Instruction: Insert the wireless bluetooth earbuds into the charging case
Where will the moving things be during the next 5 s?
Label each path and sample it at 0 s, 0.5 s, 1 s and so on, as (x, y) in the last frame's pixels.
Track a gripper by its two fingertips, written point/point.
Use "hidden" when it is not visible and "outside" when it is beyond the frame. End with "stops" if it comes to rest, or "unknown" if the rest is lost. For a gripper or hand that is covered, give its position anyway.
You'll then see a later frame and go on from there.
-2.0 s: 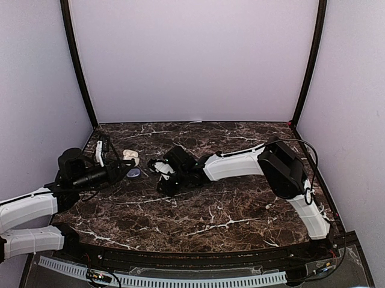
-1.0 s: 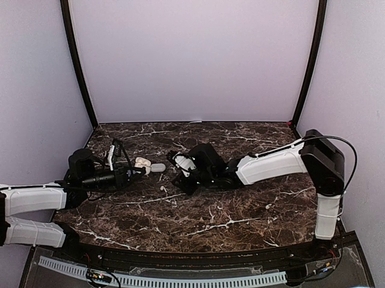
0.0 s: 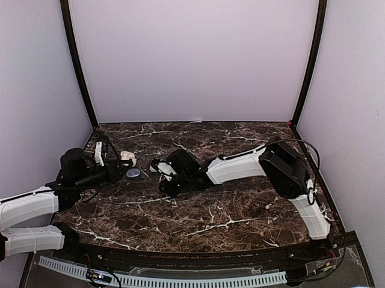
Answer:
open white charging case: (128, 158) (140, 163) (152, 168) (167, 170) (175, 171) (175, 174) (176, 177) (177, 180) stops
robot's left gripper: (128, 163)/(131, 163) (130, 165)/(133, 165) (145, 175)/(148, 175) (166, 175)/(169, 176) (175, 174)/(177, 175) (174, 173)/(175, 175) (174, 183)/(174, 187) stops
robot's right gripper: (160, 190)/(164, 186) (165, 190)/(168, 187) (210, 198)/(214, 195) (229, 203)/(236, 201) (227, 200)/(235, 197) (226, 200)/(232, 195) (228, 200)/(233, 195) (229, 204)/(233, 200) (229, 205)/(232, 202) (229, 206)/(233, 203) (230, 203)/(232, 202)

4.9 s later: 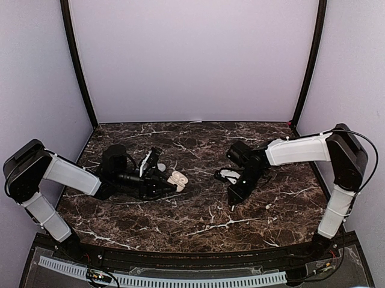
open white charging case: (178, 181) (178, 179) (177, 175) (174, 174) (167, 169) (166, 169) (166, 169) stops
white wireless earbud: (233, 207) (216, 213) (213, 215) (213, 215) (213, 216) (213, 216) (213, 218) stops
robot's left gripper: (176, 185)/(175, 189) (177, 184)/(176, 188) (176, 177)/(176, 181) (171, 178)/(171, 182) (165, 173)/(165, 176) (165, 172)/(164, 176) (165, 174)/(164, 177) (165, 174)/(164, 178) stops
robot's right gripper: (230, 204)/(232, 203) (229, 197)/(231, 196) (220, 208)/(223, 205) (214, 213)/(218, 207) (212, 219)/(215, 213) (210, 218)/(212, 212) (211, 222)/(213, 217) (211, 222)/(213, 216) (212, 225)/(215, 219) stops

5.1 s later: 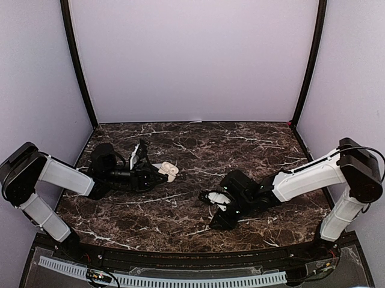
open white charging case: (168, 171) (169, 172) (169, 173) (173, 178) (177, 186) (173, 183) (166, 181) (164, 181) (163, 182) (166, 187) (175, 193)
white wireless earbud: (213, 221) (212, 222) (212, 221) (208, 220) (202, 218) (202, 218) (202, 218) hidden (205, 213) (205, 213) (196, 223)
robot's left gripper: (167, 176)/(167, 179) (167, 176)/(167, 179) (168, 177)/(167, 180) (172, 182)/(171, 186) (177, 189)/(176, 194) (171, 186)/(171, 191) (164, 184)/(165, 189) (162, 183)/(163, 188) (162, 184)/(163, 189) (165, 189)/(165, 195) (174, 196)/(173, 203)
robot's right gripper: (210, 227)/(214, 220) (208, 225)/(210, 220) (209, 224)/(211, 221) (210, 218)/(211, 216) (212, 213)/(214, 210) (210, 218)/(214, 212) (198, 229)/(206, 222) (199, 221)/(206, 216) (203, 216)/(206, 214) (206, 216)/(208, 214) (202, 218)/(202, 217)

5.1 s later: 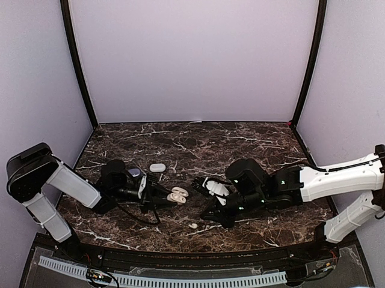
open white charging case: (177, 195) (174, 193) (165, 184) (159, 180) (157, 179) (162, 183) (167, 189) (172, 194) stops
white wireless earbud: (193, 226) (185, 249) (183, 257) (182, 257) (182, 254) (185, 234) (187, 213) (184, 198) (180, 195) stops
robot's left gripper: (177, 197)/(176, 204) (176, 199)/(176, 206) (165, 185)/(165, 191) (157, 181)/(158, 187) (157, 181)/(158, 187) (158, 184)/(159, 190) (167, 193)/(166, 200) (171, 196)/(170, 203) (173, 194)/(173, 201) stops
robot's right gripper: (201, 217)/(201, 216) (202, 222)/(204, 218) (196, 256)/(197, 247) (187, 262)/(186, 253) (182, 258)/(182, 254) (188, 245)/(188, 242) (187, 211)/(187, 207) (186, 197)/(187, 194) (178, 193)/(179, 190) (177, 196)/(178, 193) (183, 195)/(184, 192)

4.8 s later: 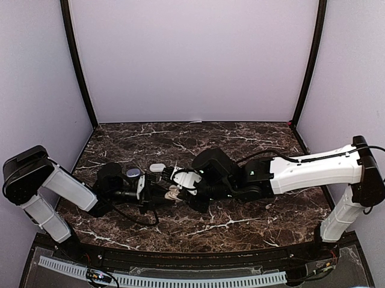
open white charging case: (174, 193) (175, 193) (175, 194) (175, 197) (176, 200) (178, 201) (180, 200) (180, 199) (180, 196) (182, 192) (182, 188)
white wireless earbud: (179, 194) (182, 193) (182, 194) (182, 196) hidden hidden hidden hidden (191, 199) (191, 195) (191, 191)
robot's left gripper: (174, 195)/(174, 202) (174, 195)/(174, 202) (175, 195)/(174, 203) (175, 200)/(175, 207) (175, 201)/(175, 208) (177, 202)/(177, 209) (180, 201)/(180, 208) (180, 200)/(180, 207) (181, 198)/(181, 205) (183, 194)/(183, 201) (182, 193)/(182, 201)
robot's right gripper: (179, 195)/(180, 192) (184, 195)/(185, 192) (185, 198)/(186, 195) (185, 203)/(186, 200) (186, 205)/(187, 202) (188, 206)/(189, 203) (190, 205)/(191, 202) (189, 203)/(191, 201) (187, 202)/(191, 197) (187, 195)/(193, 190) (198, 179)/(202, 176)

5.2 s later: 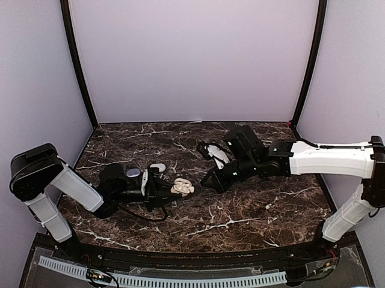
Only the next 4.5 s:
open white charging case: (182, 187) (180, 183) (181, 184) (181, 185) (181, 184) (180, 184) (180, 183) stops
white wireless earbud: (191, 190) (190, 185) (190, 186) (190, 186) (190, 186) (190, 185) (190, 185) (189, 183) (189, 180) (190, 183)
robot's left gripper: (180, 189)/(180, 196) (180, 185)/(180, 192) (180, 186)/(180, 193) (180, 186)/(180, 193) (180, 186)/(180, 192) (180, 185)/(180, 192) (180, 185)/(180, 192) (180, 185)/(180, 192) (177, 180)/(177, 186) (180, 183)/(179, 187)
robot's right gripper: (202, 183)/(202, 183) (199, 184)/(200, 184) (193, 186)/(193, 186) (195, 188)/(195, 188) (195, 187)/(195, 187) (194, 190)/(194, 189) (192, 190)/(193, 190) (188, 195)/(190, 192) (210, 197)/(210, 187) (205, 198)/(203, 189)

